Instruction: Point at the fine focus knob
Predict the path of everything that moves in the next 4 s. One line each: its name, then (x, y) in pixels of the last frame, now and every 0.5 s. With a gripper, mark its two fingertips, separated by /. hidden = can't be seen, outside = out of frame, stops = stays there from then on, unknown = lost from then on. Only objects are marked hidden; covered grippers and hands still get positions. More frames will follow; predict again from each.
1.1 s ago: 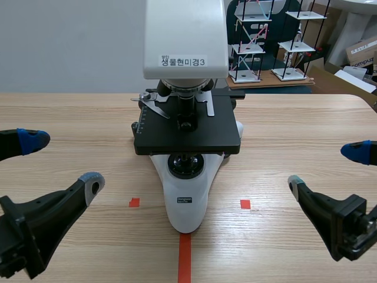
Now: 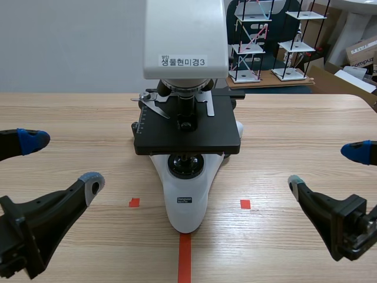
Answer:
right gripper: (291, 179)/(342, 150) (324, 152)/(338, 147) (345, 130)/(350, 130) (304, 120)/(309, 119) (293, 115)/(297, 114) (288, 110)/(293, 109) (283, 105)/(288, 104) stops

